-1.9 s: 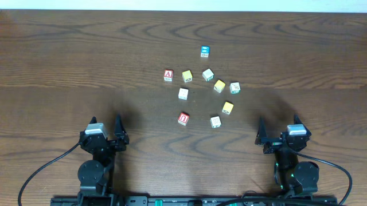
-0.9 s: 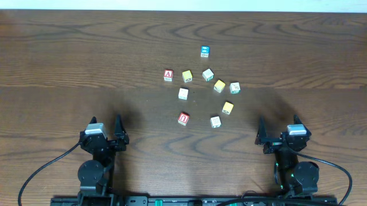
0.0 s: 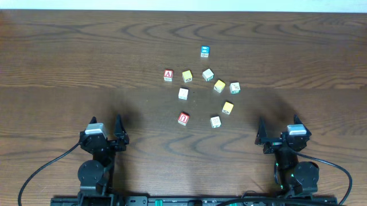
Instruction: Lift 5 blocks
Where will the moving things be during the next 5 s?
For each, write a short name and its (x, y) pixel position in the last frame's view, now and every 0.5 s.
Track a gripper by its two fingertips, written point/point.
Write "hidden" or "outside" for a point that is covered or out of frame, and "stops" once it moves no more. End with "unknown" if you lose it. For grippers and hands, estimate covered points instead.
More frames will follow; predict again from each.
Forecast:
robot's right gripper: (261, 118)/(292, 116) (261, 118)/(292, 116) (259, 119)/(290, 115) (251, 120)/(282, 112) (260, 110)/(293, 104) (250, 95)/(280, 93) (239, 98)/(265, 98) (238, 87)/(263, 87) (229, 88)/(251, 86) (225, 90)/(243, 87) (229, 86)/(244, 83)

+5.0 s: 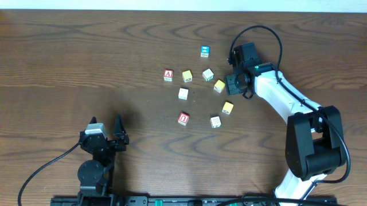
robot's right gripper: (229, 86)/(244, 83) (230, 84)/(245, 81) (233, 87)/(240, 86) (236, 88)/(242, 88) (252, 97)/(259, 97) (233, 116)/(239, 115) (229, 121)/(234, 120) (223, 119)/(228, 118) (223, 120)/(228, 120) (224, 123)/(230, 123) (223, 123)/(229, 124)

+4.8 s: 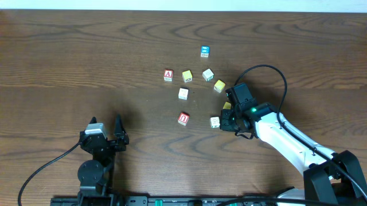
robot's right gripper: (223, 123)/(229, 123) (222, 124)/(228, 124) (227, 121)/(232, 122) (227, 121)/(233, 121) (222, 122)/(233, 122) (219, 123)/(234, 123) (222, 117)/(239, 116) (218, 104)/(235, 108) (223, 105)/(232, 108) (227, 105)/(231, 106) (237, 104)/(243, 104)

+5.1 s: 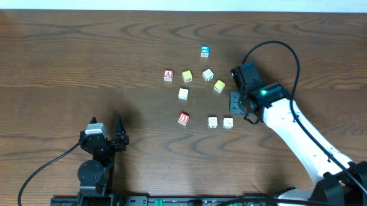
white block with green markings: (228, 122) (228, 122) (228, 122) (226, 122) (224, 122) (222, 122) stops
robot's right gripper: (240, 105)/(246, 105) (246, 125)/(251, 125) (239, 126)/(245, 126) (233, 122)/(238, 122) (230, 121)/(235, 121) (228, 121)/(233, 121) (229, 120)/(234, 120) (232, 122)/(237, 122) (230, 122)/(240, 121) (229, 122)/(241, 122) (219, 98)/(243, 95)

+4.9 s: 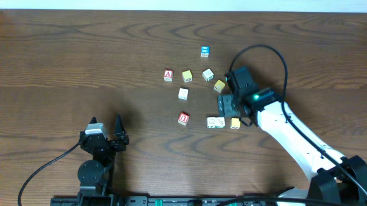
robot's right gripper: (222, 103)/(244, 101) (213, 89)/(233, 82) (215, 93)/(231, 84) (213, 88)/(224, 81) (212, 89)/(219, 84) (214, 85)/(219, 81) (215, 86)/(221, 82) stops

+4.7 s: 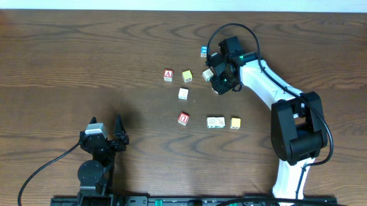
white block with green markings: (220, 122) (220, 122) (220, 122) (220, 122) (220, 122) (220, 122) (220, 122) (218, 123) (212, 124) stops
white letter block: (211, 122) (211, 122) (211, 122) (211, 122) (211, 122) (211, 122) (211, 122) (209, 123) (204, 124) stops
yellow letter block: (235, 123) (235, 123) (235, 123) (235, 123) (235, 123) (235, 123) (235, 123) (230, 123) (221, 124) stops
yellow letter block: (217, 88) (218, 89) (218, 89) hidden (251, 104) (251, 126) (247, 127) (240, 123) (231, 123) stops
robot's right gripper: (215, 88)/(222, 84) (216, 87)/(220, 85) (218, 88)/(221, 86) (232, 84)/(237, 82) (249, 102)/(255, 101) (248, 129)/(254, 129) (243, 124)/(248, 123) (237, 121)/(242, 120) (228, 123)/(234, 122) (229, 123)/(238, 122) (229, 116)/(240, 115)

